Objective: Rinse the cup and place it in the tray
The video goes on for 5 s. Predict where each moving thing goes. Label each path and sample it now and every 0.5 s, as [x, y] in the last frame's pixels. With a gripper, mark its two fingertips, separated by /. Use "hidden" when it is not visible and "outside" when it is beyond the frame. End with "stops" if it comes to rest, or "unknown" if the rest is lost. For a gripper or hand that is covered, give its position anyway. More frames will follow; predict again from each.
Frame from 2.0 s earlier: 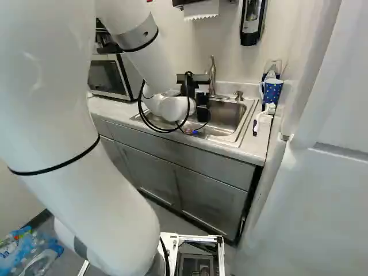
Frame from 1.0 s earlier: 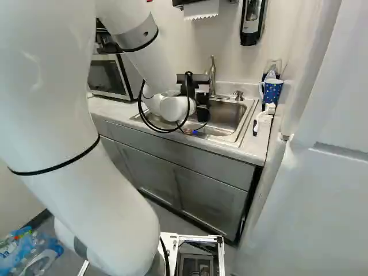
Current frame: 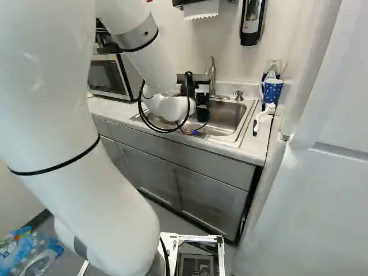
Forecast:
dark plastic cup: [202, 107] [202, 107] [202, 107] [202, 107] [196, 104] [190, 101] [183, 97] [178, 90] [169, 83] [161, 79] [161, 79]
robot gripper: [196, 102]/[209, 103] [196, 102]/[209, 103] [196, 102]/[209, 103] [196, 102]/[209, 103] [189, 99]/[203, 101] [183, 96]/[196, 98] [177, 92]/[190, 93] [171, 85]/[185, 87] [162, 78]/[176, 79] [154, 73]/[168, 75] [154, 73]/[168, 76]

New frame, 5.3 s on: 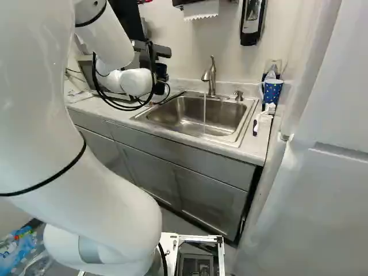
robot gripper: [155, 72]/[167, 77] [156, 71]/[167, 80] [158, 70]/[166, 82] [160, 70]/[165, 83] [161, 70]/[164, 84] [164, 71]/[164, 84] [166, 72]/[163, 85] stops

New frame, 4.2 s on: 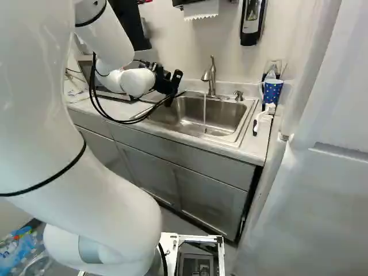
robot gripper: [168, 74]/[162, 86] [167, 73]/[163, 86] [166, 72]/[163, 85] [164, 71]/[164, 84] [162, 70]/[164, 84] [160, 70]/[165, 83] [158, 70]/[166, 82] [157, 71]/[167, 80] [155, 72]/[167, 77] [154, 73]/[168, 75] [154, 72]/[168, 73]

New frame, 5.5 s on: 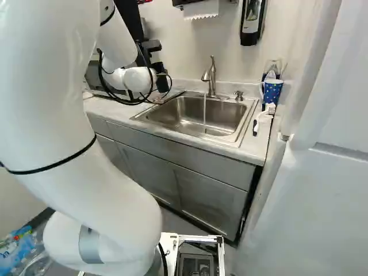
dark plastic cup: [160, 76] [159, 77] [161, 80] [163, 84] stops
robot gripper: [153, 71]/[167, 72] [152, 70]/[165, 71] [154, 74]/[168, 75] [156, 78]/[169, 79] [156, 79]/[169, 81] [156, 79]/[169, 80] [155, 77]/[171, 78] [155, 74]/[172, 76] [154, 71]/[174, 73] [155, 65]/[174, 67] [156, 59]/[175, 60]

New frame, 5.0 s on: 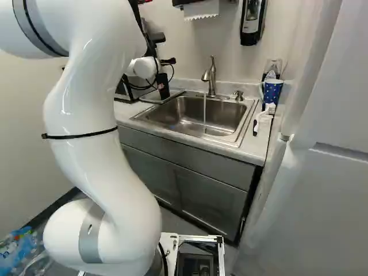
robot gripper: [156, 59]/[175, 60] [164, 52]/[183, 53] [173, 45]/[190, 47] [181, 42]/[199, 43] [190, 41]/[207, 43] [198, 44]/[213, 45] [204, 47]/[213, 49] [207, 49]/[213, 50] [210, 50]/[213, 51] [211, 50]/[214, 51] [212, 53]/[214, 54]

